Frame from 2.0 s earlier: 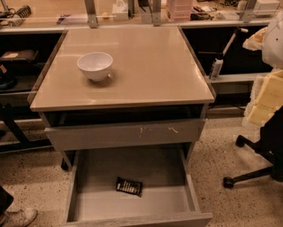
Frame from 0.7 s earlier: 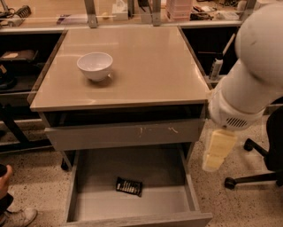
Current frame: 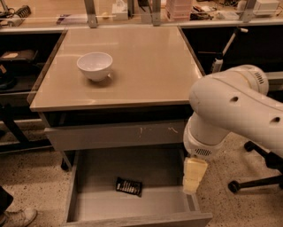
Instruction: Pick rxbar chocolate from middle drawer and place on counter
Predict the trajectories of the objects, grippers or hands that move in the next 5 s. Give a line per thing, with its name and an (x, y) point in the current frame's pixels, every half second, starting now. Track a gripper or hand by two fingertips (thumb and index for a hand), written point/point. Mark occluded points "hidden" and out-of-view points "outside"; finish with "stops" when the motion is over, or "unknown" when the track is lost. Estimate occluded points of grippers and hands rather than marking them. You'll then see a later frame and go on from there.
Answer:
robot gripper with yellow fingers: (189, 192)/(192, 129) (179, 194)/(182, 133) (168, 195)/(172, 138) (160, 197)/(163, 143) (154, 200)/(158, 147) (146, 200)/(152, 152) (138, 196)/(145, 157) (136, 198)/(143, 160) (133, 199)/(141, 162) (130, 200)/(139, 164) (128, 200)/(136, 165)
human hand: outside outside outside outside outside (2, 156)/(0, 160) outside outside (4, 163)/(1, 165) outside outside

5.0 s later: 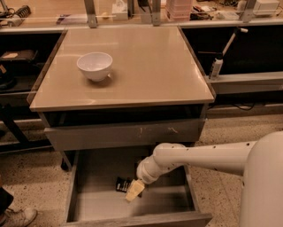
grey wooden drawer: (133, 188) (133, 188) (133, 188) (133, 188) (133, 188) (133, 188) (133, 189) (133, 189) (133, 190) (133, 193) (133, 195)
robot gripper with yellow fingers: (128, 200)/(136, 165) (124, 206)/(132, 170) (121, 207)/(130, 172) (121, 207)/(130, 173) (122, 210)/(131, 175) (123, 201)/(129, 178) (124, 193)/(127, 182) (124, 191)/(127, 183) stops
human hand: outside (2, 154)/(0, 158) (4, 154)/(0, 157) (9, 161)/(3, 162) (12, 168)/(5, 168) (5, 166)/(2, 168) (1, 167)/(0, 170) (0, 168)/(0, 172) outside outside outside

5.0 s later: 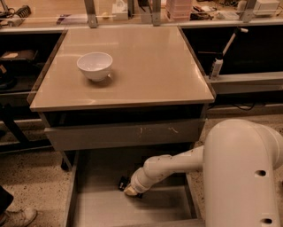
black chocolate rxbar: (131, 187) (136, 185) (142, 181) (149, 177) (152, 172) (156, 167) (159, 157) (161, 135) (162, 113) (161, 93) (161, 72)
robot gripper with yellow fingers: (126, 192)/(128, 185) (129, 188)/(132, 182) (135, 184)/(138, 178) (141, 178)/(144, 173) (144, 174)/(147, 168) (147, 169)/(150, 163) (149, 159)/(153, 153) (150, 137)/(153, 131) (150, 115)/(154, 109) (150, 94)/(154, 88) (150, 73)/(153, 67)

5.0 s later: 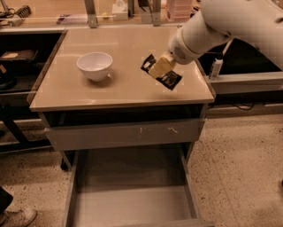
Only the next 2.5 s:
black chocolate rxbar: (161, 72) (155, 72) (149, 71) (146, 70) stops
robot gripper with yellow fingers: (150, 73)/(153, 67) (145, 73)/(148, 67) (140, 72)/(143, 67) (137, 72)/(140, 67) (138, 72)/(141, 65) (138, 73)/(141, 63)

